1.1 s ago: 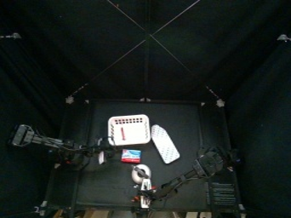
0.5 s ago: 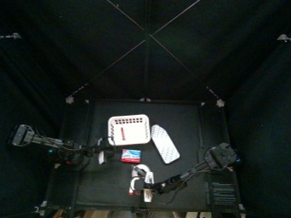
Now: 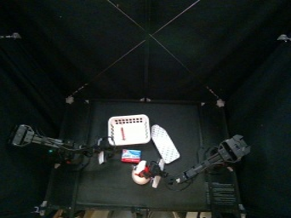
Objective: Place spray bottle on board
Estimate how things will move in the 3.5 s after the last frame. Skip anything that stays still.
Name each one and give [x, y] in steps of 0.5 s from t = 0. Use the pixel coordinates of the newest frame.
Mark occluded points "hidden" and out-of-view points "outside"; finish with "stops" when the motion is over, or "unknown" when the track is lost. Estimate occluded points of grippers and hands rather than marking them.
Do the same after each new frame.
red and white spray bottle: [143, 170] [153, 150] [161, 134] stops
robot's right gripper: [142, 174] [156, 151] [161, 134] [159, 131] [160, 133] [160, 134] [161, 135] [165, 134]

